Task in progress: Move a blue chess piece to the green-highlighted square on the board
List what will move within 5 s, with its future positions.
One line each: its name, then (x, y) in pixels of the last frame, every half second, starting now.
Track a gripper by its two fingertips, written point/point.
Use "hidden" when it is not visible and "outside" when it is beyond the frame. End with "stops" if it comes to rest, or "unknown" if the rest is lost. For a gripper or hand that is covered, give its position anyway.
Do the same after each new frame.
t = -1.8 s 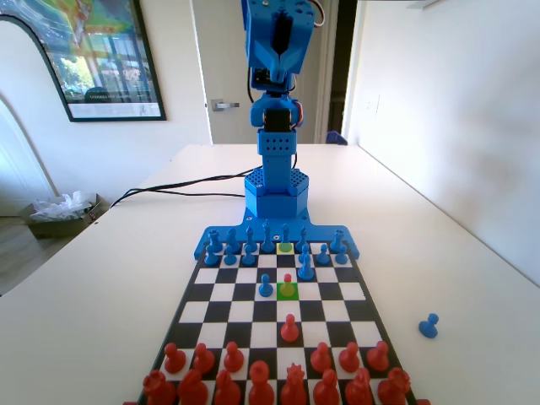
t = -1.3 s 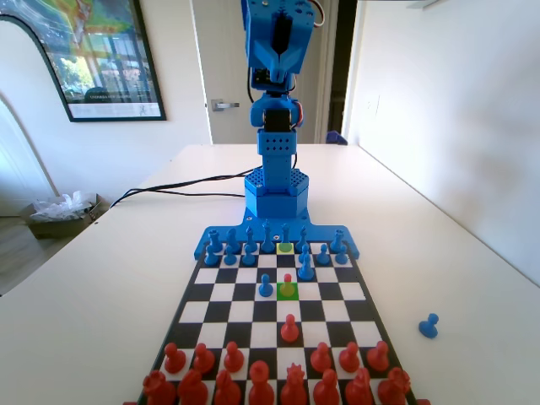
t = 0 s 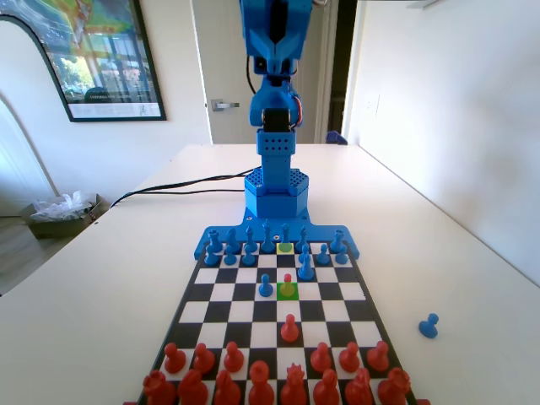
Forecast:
gripper: (266, 102)/(267, 102) (262, 165)/(263, 165) (262, 230)/(265, 230) (275, 257)/(282, 258) (275, 271)/(282, 272) (287, 269)/(293, 270) (285, 278)/(292, 279) (284, 284)/(294, 286) (279, 295)/(289, 297) (281, 298)/(291, 300) (281, 301)/(291, 303)

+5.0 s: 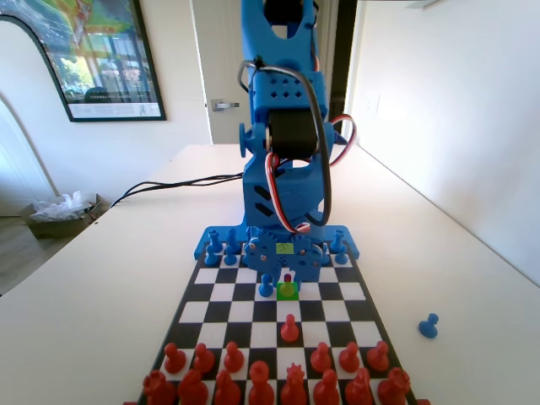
red pawn: (288, 286) (289, 286) (289, 285) (289, 283) (289, 280) (257, 261) (205, 231) (164, 232) (154, 270) (164, 286) (170, 290)
gripper: (281, 301)/(291, 302) (281, 301)/(291, 302) (284, 300)/(290, 301) (282, 298)/(285, 299) (283, 292)/(286, 292) (280, 275)/(283, 276) (209, 235)/(212, 236) (147, 249)/(148, 250) (154, 287)/(155, 288) (165, 298)/(167, 300) (164, 304)/(165, 305)

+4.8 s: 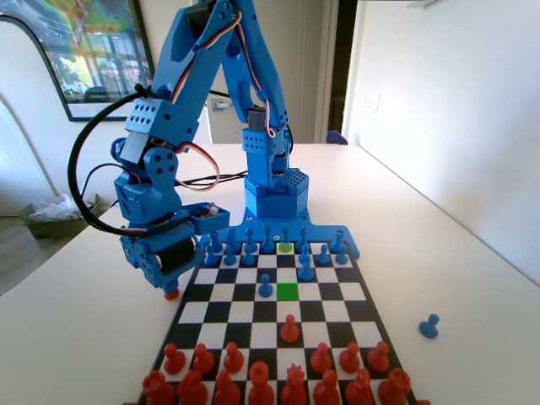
gripper: (166, 302)/(167, 304) (163, 303)/(168, 307) (168, 298)/(176, 305) (165, 275)/(170, 278) (221, 240)/(226, 241) (258, 229)/(263, 230) (259, 230)/(262, 231) (271, 229)/(276, 232) (274, 229)/(282, 233) stops

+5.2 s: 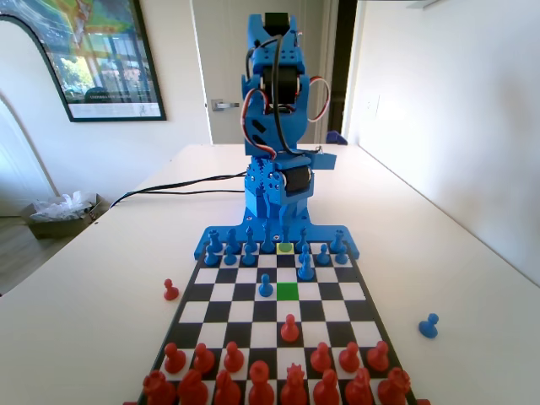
blue queen: (285, 240) (285, 240) (285, 240) (285, 240) (285, 240) (285, 239) (285, 239) (284, 239) (283, 238) (282, 242) (283, 254)
gripper: (277, 232)/(284, 237) (280, 234)/(287, 239) (280, 237)/(287, 242) (281, 239)/(287, 244) (280, 239)/(287, 244) (279, 241)/(286, 246) (279, 242)/(283, 245) (279, 242)/(281, 244) (278, 241)/(281, 242) (278, 246)/(280, 248) (279, 260)/(281, 263)

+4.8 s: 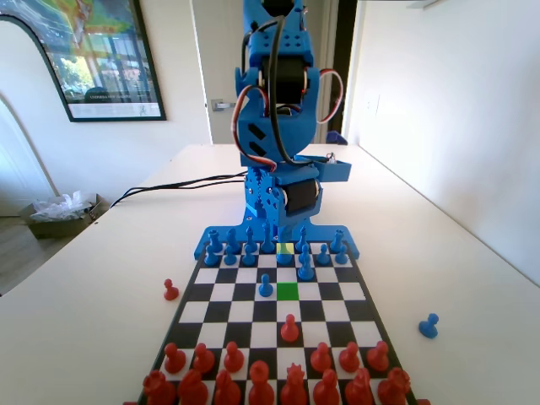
blue queen: (283, 250) (283, 261) (284, 265) (284, 268) (284, 272) (286, 278) (286, 281) stops
gripper: (278, 256)/(281, 258) (279, 264)/(282, 267) (279, 269)/(282, 272) (279, 273)/(282, 276) (279, 277)/(282, 280) (279, 283)/(282, 286) (279, 283)/(282, 286) (281, 283)/(284, 286) (280, 285)/(283, 288) stops

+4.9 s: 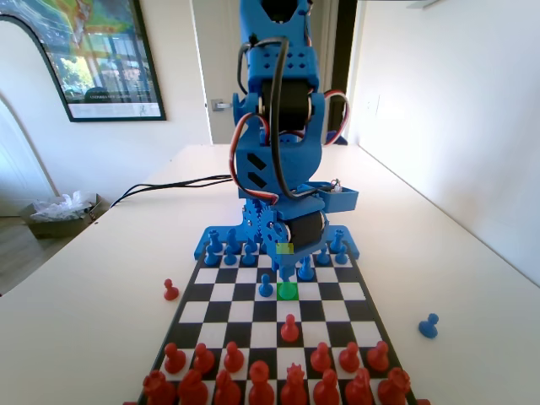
gripper: (280, 288)/(283, 291) (280, 288)/(283, 291) (280, 290)/(283, 293) (280, 288)/(283, 291) (280, 290)/(284, 294) (276, 290)/(284, 298) (277, 286)/(280, 289) (278, 239)/(279, 239) (274, 152)/(275, 152) (270, 130)/(271, 130) (272, 117)/(273, 117)

